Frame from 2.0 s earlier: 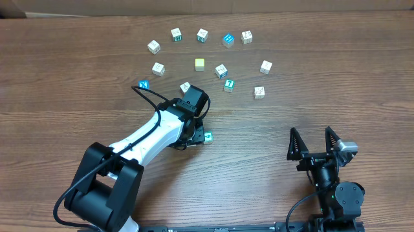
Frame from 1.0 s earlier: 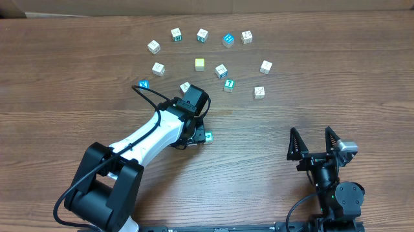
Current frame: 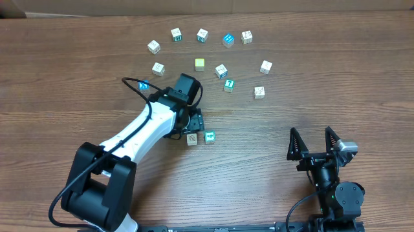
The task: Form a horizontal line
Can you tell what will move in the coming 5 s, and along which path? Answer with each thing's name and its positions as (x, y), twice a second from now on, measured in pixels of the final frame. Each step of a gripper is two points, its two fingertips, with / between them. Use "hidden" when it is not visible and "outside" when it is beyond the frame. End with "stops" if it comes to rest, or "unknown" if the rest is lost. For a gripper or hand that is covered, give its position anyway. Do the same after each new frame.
robot's left gripper: (175, 130)/(197, 125) (180, 124)/(182, 123) (179, 125)/(182, 124) (180, 126)/(181, 126) (183, 128)/(184, 128) (185, 128)/(185, 128) (191, 127)/(191, 127) (190, 125)/(190, 125) (190, 127)/(190, 127) stops

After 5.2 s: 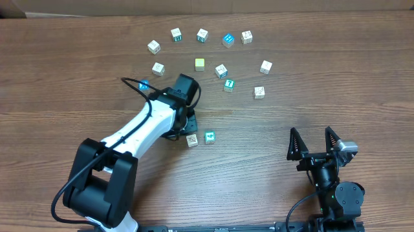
robot's left gripper: (182, 130)/(182, 130) (181, 138)/(181, 138) (181, 137)/(182, 137) (182, 137)/(182, 137) (182, 137)/(182, 137) (182, 139)/(182, 139) (183, 140)/(183, 140) (184, 139)/(184, 139) stops

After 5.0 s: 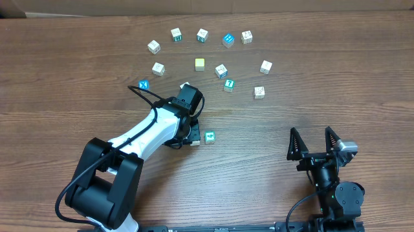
robot's left gripper: (186, 139)/(186, 139) (187, 139)/(187, 138) (188, 138)/(188, 138) (190, 138)/(190, 138) (192, 138)/(192, 138) (192, 138)/(192, 138) (192, 138)/(192, 138) (192, 138)/(192, 138) (192, 138)/(192, 138) (173, 131)/(174, 131) (151, 128)/(154, 127)

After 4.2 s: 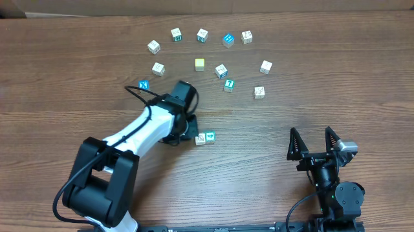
robot's left gripper: (187, 136)/(187, 136) (167, 128)/(169, 128) (137, 127)/(139, 126) (111, 131)/(136, 115) stops

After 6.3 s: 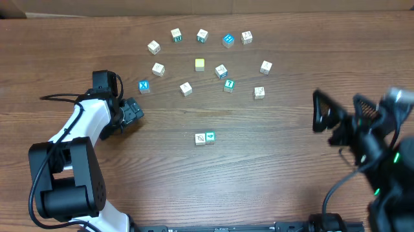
robot's right gripper: (316, 92)/(352, 95) (307, 18)/(344, 29) (289, 26)/(308, 34) (288, 41)/(291, 42) (282, 43)/(297, 49) (281, 43)/(298, 49) (280, 42)/(299, 50) (259, 41)/(282, 48) (237, 55)/(259, 59) (229, 73)/(250, 76) (223, 73)/(242, 77)

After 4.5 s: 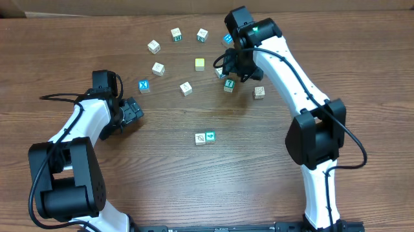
green number 7 block: (229, 86) (229, 86) (229, 86) (230, 86) (231, 87) (231, 87) (235, 87) (246, 87) (252, 100) (249, 116) (244, 120)
robot's right gripper: (229, 73)/(250, 76) (223, 73)/(242, 77) (224, 80)/(240, 84) (227, 84)/(238, 86) (229, 85)/(238, 87) (228, 85)/(238, 86) (235, 90)/(239, 91) (243, 84)/(249, 85) (252, 97)/(258, 98) (249, 114)/(254, 115) (242, 117)/(247, 118)

